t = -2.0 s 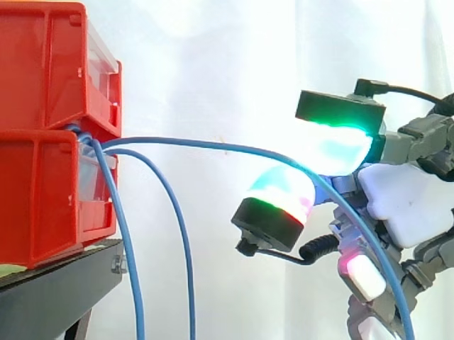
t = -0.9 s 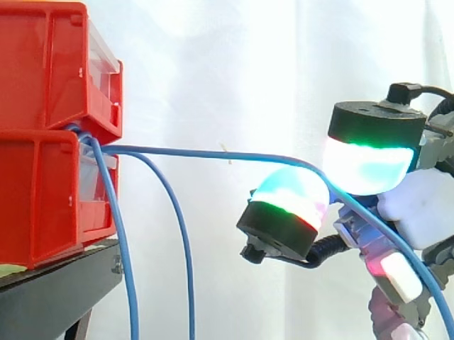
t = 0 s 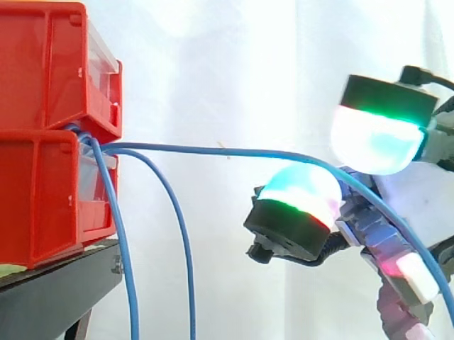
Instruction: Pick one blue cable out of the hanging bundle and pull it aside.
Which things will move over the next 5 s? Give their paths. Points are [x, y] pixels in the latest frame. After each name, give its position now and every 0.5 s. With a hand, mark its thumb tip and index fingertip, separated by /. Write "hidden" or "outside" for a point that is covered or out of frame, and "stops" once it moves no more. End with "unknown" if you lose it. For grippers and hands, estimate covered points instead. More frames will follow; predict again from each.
blue cable with tape mark: [315, 161] [287, 152] [281, 165] [279, 168] [277, 189] [305, 164] [292, 145] [283, 193] [282, 180] [278, 161] [273, 143]
five-fingered robot hand: [362, 164]/[315, 172] [408, 180]/[348, 171] [416, 179]/[383, 187] [419, 192]/[387, 194] [432, 228]/[400, 227] [397, 207]/[367, 204] [348, 200]/[325, 197] [357, 255]/[336, 250] [345, 245]/[322, 238] [330, 223]/[307, 219] [317, 203]/[294, 201]

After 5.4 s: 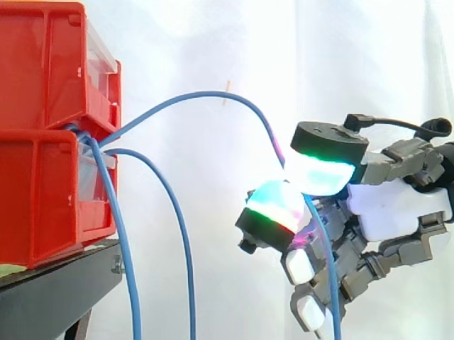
blue cable with tape mark: [268, 130] [271, 162] [271, 190] [264, 201] [257, 213] [267, 195] [281, 177] [286, 158] [286, 128] [280, 87] [258, 132]
five-fingered robot hand: [306, 187]/[284, 188] [305, 177]/[290, 194] [304, 177]/[294, 205] [305, 218]/[295, 233] [306, 259]/[296, 261] [297, 209]/[296, 234] [299, 180]/[299, 202] [295, 155]/[290, 167] [279, 97]/[273, 117] [257, 33]/[246, 58] [240, 55]/[219, 94]

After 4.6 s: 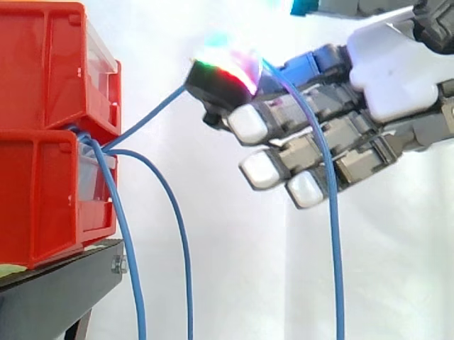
blue cable with tape mark: [273, 71] [258, 148] [258, 201] [258, 210] [260, 210] [249, 205] [252, 201] [259, 191] [271, 183] [282, 175] [284, 180]
five-fingered robot hand: [248, 14]/[233, 40] [244, 81]/[225, 120] [265, 174]/[255, 210] [290, 216]/[284, 249] [297, 224]/[295, 257] [271, 219]/[265, 251] [258, 187]/[250, 219] [257, 164]/[247, 198] [259, 157]/[246, 181] [262, 149]/[244, 164] [267, 160]/[247, 167]

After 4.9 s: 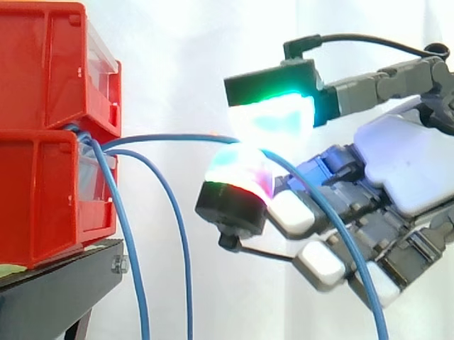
blue cable with tape mark: [292, 169] [253, 225] [221, 236] [204, 246] [201, 233] [181, 237] [196, 223] stops
five-fingered robot hand: [264, 143]/[243, 150] [281, 226]/[260, 236] [265, 257]/[240, 261] [279, 298]/[253, 303] [271, 293]/[242, 295] [306, 339]/[279, 339] [297, 339]/[270, 339] stops

